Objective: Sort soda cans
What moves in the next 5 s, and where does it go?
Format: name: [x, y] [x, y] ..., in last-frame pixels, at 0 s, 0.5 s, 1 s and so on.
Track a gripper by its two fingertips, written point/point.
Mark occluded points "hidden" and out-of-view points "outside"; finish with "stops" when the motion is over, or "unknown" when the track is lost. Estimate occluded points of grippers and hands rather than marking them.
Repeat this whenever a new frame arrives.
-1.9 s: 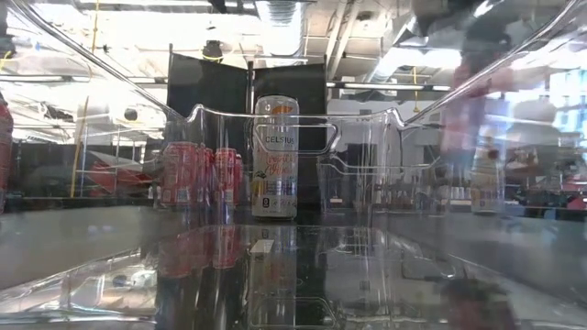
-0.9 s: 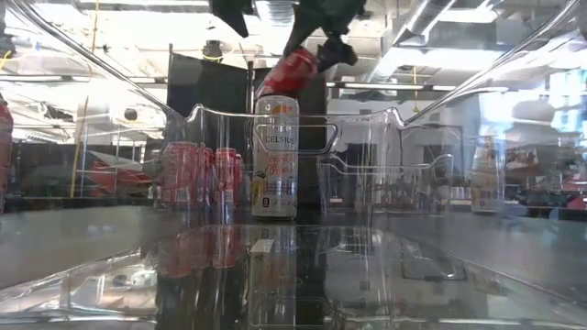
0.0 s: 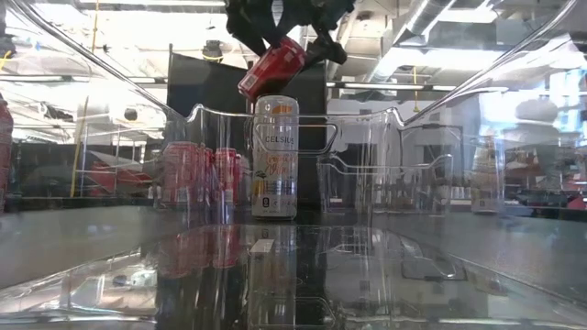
red Coca-Cola can: [271, 72] [280, 77] [341, 119] [323, 142] [305, 164] [298, 173] [298, 173] [298, 173] [298, 173] [294, 165] [278, 148]
robot's left gripper: [269, 57]/[278, 47] [253, 60]/[263, 49] [228, 55]/[238, 45] [215, 42]/[226, 30] [216, 39]/[226, 26] [268, 62]/[286, 40] [290, 117]/[314, 102] [285, 130]/[311, 119] [291, 146]/[318, 137] [288, 157]/[312, 152] [277, 90]/[296, 80]
robot's right gripper: [273, 42]/[291, 68] [282, 48]/[298, 72] [337, 94]/[346, 110] [310, 141]/[318, 151] [294, 135]/[306, 148] [330, 58]/[351, 82] [383, 18]/[407, 41] [384, 22]/[405, 43] [381, 17]/[402, 40] [381, 15]/[402, 37] [387, 19]/[408, 40]

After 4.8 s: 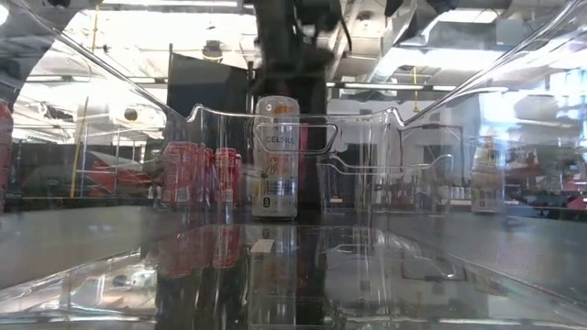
red Coca-Cola can: [287, 152] [264, 142] [240, 131] [235, 119] [230, 154] [218, 172] [220, 176] stops
robot's left gripper: [280, 128]/[302, 121] [250, 91]/[267, 87] [239, 111]/[255, 111] [230, 101]/[249, 99] [215, 142]/[235, 141] [209, 153]/[231, 154] [213, 151]/[235, 152] [206, 112]/[227, 107] [214, 71]/[235, 57] [226, 69]/[246, 54] [232, 74]/[252, 60]
robot's right gripper: [385, 18]/[406, 39] [387, 22]/[409, 39] [408, 25]/[430, 36] [410, 24]/[432, 33] [407, 28]/[429, 35] [402, 24]/[425, 34] [401, 23]/[425, 34] [414, 48]/[440, 57] outside/[503, 27] outside outside

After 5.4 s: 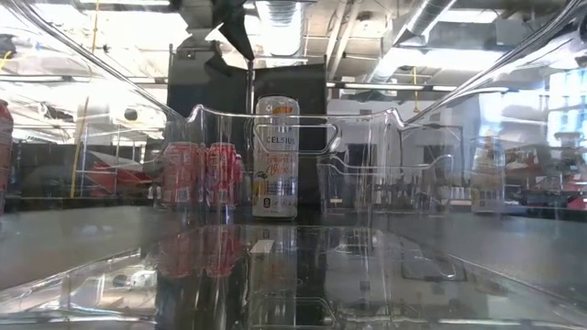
orange Fanta can: hidden hidden [471, 121] [418, 126] [356, 137] [354, 173] [350, 177] stops
robot's left gripper: [233, 74]/[253, 59] [233, 74]/[253, 59] [233, 74]/[253, 59] [217, 84]/[236, 72] [213, 87]/[232, 73] [212, 87]/[232, 74] [211, 88]/[232, 73] [212, 85]/[234, 69] [212, 83]/[235, 67] [243, 60]/[261, 39] [251, 53]/[268, 31]
robot's right gripper: outside outside [529, 60]/[561, 77] [387, 73]/[406, 86] [353, 116]/[368, 120] [348, 155]/[362, 155] [345, 155]/[359, 156] [341, 154]/[359, 155] [352, 92]/[372, 100] [401, 4]/[411, 37] outside

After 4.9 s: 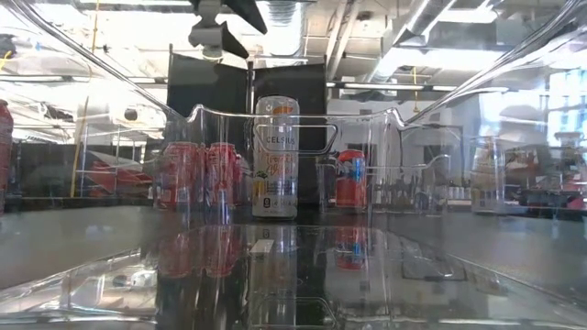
robot's left gripper: [250, 54]/[267, 32] [261, 40]/[278, 17] [260, 50]/[276, 30] [260, 51]/[277, 31] [260, 52]/[277, 30] [260, 52]/[277, 30] [260, 52]/[277, 30] [260, 52]/[277, 30] [254, 59]/[270, 40] [254, 60]/[264, 44] [241, 71]/[250, 57]
robot's right gripper: outside outside outside outside outside outside outside outside outside outside [444, 123]/[464, 138]

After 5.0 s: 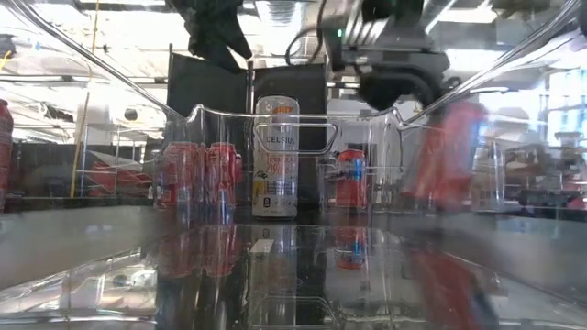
orange Fanta can: [447, 154] [430, 163] [412, 172] [462, 190] [482, 196] [483, 196] [483, 196] [442, 179] [369, 68] [363, 57] [361, 50]
robot's left gripper: [241, 71]/[250, 57] [246, 67]/[258, 53] [247, 67]/[261, 54] [246, 69]/[262, 54] [258, 58]/[269, 40] [297, 48]/[302, 23] [317, 74]/[322, 53] [322, 64]/[322, 45] [332, 44]/[332, 11] [330, 51]/[335, 13] [334, 45]/[335, 1]
robot's right gripper: [444, 123]/[464, 138] [412, 145]/[434, 154] [401, 148]/[427, 164] [343, 126]/[368, 145] [388, 84]/[411, 105] [458, 129]/[494, 149] [493, 190]/[525, 194] [475, 195]/[488, 195] [384, 72]/[394, 92] [375, 50]/[381, 72] [381, 59]/[387, 79]

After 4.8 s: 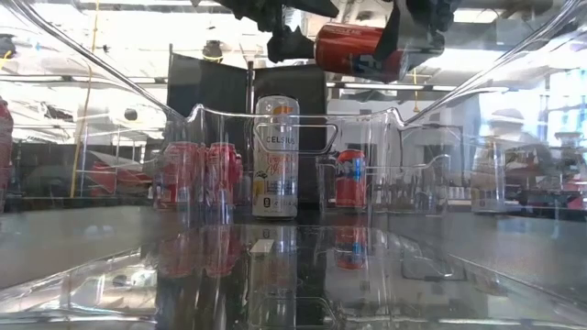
orange Fanta can: [361, 52] [361, 47] [360, 43] [351, 31] [344, 21] [347, 16] hidden hidden hidden hidden hidden
robot's left gripper: [328, 55]/[337, 20] [333, 47]/[337, 10] [327, 36]/outside [326, 38]/outside [332, 24]/outside [333, 16]/outside outside outside outside outside [308, 2]/outside
robot's right gripper: [377, 51]/[383, 73] [378, 53]/[384, 73] [380, 59]/[388, 77] [362, 32]/[366, 55] [357, 24]/[361, 48] [354, 20]/[360, 47] outside/[357, 23] outside outside outside outside

